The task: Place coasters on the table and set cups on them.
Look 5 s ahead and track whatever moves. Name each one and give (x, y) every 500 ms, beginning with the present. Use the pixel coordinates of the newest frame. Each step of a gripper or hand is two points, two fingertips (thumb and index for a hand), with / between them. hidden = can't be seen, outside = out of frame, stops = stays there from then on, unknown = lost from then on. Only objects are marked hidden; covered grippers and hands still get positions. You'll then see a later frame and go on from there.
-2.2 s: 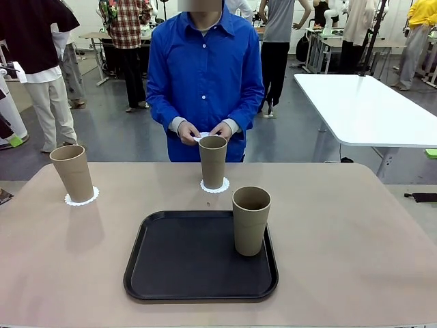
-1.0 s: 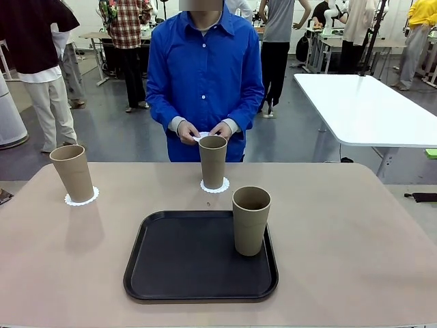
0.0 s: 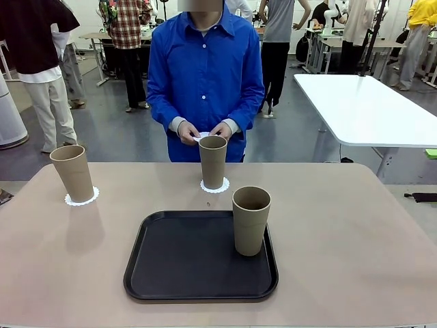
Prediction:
white scalloped coaster: (206, 137) (207, 138) (207, 138) (243, 150) (289, 165) (327, 183) (340, 192) stops
hand on the left: (199, 136)/(197, 141) (199, 137)/(197, 142) (199, 137)/(197, 142) (200, 137)/(198, 141) (200, 136)/(199, 140) (199, 135)/(200, 139) (199, 136)/(200, 140) (199, 138)/(199, 142) (194, 138)/(197, 146) (188, 140)/(193, 149) (188, 146)/(191, 153)
hand on the right: (210, 134)/(214, 140) (212, 135)/(217, 141) (214, 136)/(219, 141) (250, 147)/(256, 151) (295, 160)/(302, 163) (328, 175)/(335, 175) (297, 169)/(301, 169) (229, 148)/(229, 152) (190, 137)/(191, 147) (185, 142)/(183, 153) (187, 146)/(184, 156)
robot's right gripper: (416, 196)/(426, 154) (416, 196)/(426, 154) (416, 196)/(426, 154) (416, 196)/(426, 154) (416, 196)/(426, 154) (416, 196)/(426, 154) (416, 196)/(426, 154) (416, 196)/(426, 154) (416, 196)/(426, 154) (395, 173)/(395, 140) (364, 159)/(366, 152)

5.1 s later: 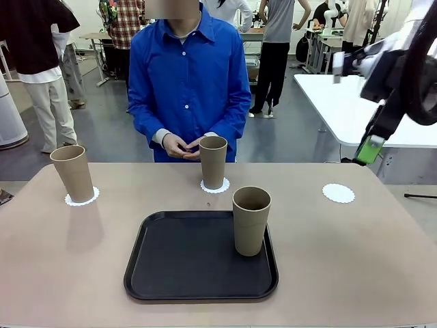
hand on the left: (188, 147)/(191, 154) (175, 163)/(172, 171) (164, 166)/(161, 175) outside outside outside outside outside outside outside outside
hand on the right: (187, 147)/(184, 156) (225, 163)/(227, 171) (240, 167)/(241, 175) outside outside outside outside outside outside outside outside
robot's right gripper: (358, 162)/(363, 161) (330, 157)/(328, 171) (330, 160)/(328, 175) (327, 156)/(330, 173) (333, 162)/(340, 181) (319, 179)/(324, 200) (306, 198)/(309, 216) (307, 197)/(311, 215) (302, 197)/(308, 217) (298, 201)/(305, 220) (287, 208)/(296, 227)

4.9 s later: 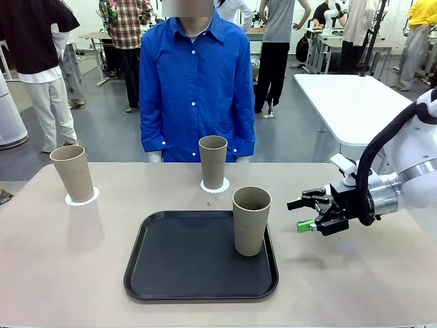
tall brown cup: (251, 219) (251, 219) (251, 219) (251, 219) (251, 219) (251, 219) (252, 213) (254, 206) (257, 187) (262, 151) (301, 137)
robot's right gripper: (289, 207)/(298, 226) (277, 209)/(287, 229) (268, 207)/(278, 227) (260, 206)/(270, 226) (251, 211)/(263, 231) (245, 216)/(257, 236) (241, 227)/(244, 233) (241, 220)/(251, 236) (253, 174)/(263, 191) (257, 147)/(265, 161) (263, 145)/(271, 158)

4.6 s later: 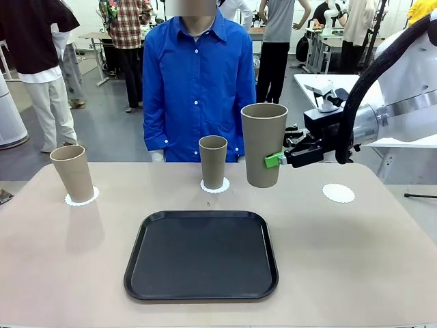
tall brown cup: (264, 143) (311, 136) (352, 129) (370, 125) (382, 125) (374, 136) (365, 147) (358, 156) (352, 163) (348, 166) (345, 167)
robot's right gripper: (257, 148)/(265, 161) (275, 141)/(282, 154) (351, 134)/(355, 143) (376, 127)/(380, 133) (376, 127)/(380, 134) (365, 136)/(372, 146) (357, 147)/(366, 158) (348, 160)/(357, 170) (343, 164)/(351, 174) (338, 169)/(345, 178) (338, 169)/(346, 178)

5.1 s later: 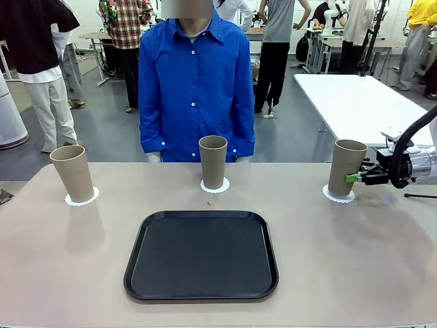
robot's right gripper: (338, 169)/(346, 178) (339, 169)/(346, 179) (337, 172)/(345, 183) (336, 171)/(345, 183) (338, 171)/(348, 184) (338, 172)/(348, 185) (339, 173)/(351, 186) (343, 172)/(355, 185) (349, 171)/(361, 183) (372, 161)/(377, 169) (396, 156)/(394, 159)

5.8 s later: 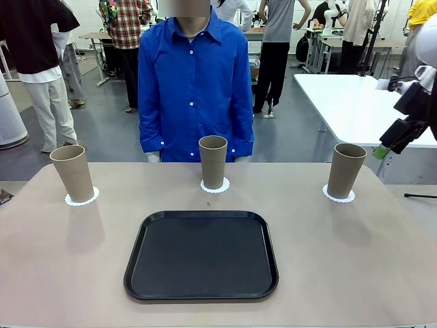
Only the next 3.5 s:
robot's right gripper: (394, 152)/(376, 156) (394, 153)/(375, 157) (395, 153)/(375, 157) (394, 153)/(375, 157) (394, 153)/(375, 157) (417, 158)/(414, 141) outside outside

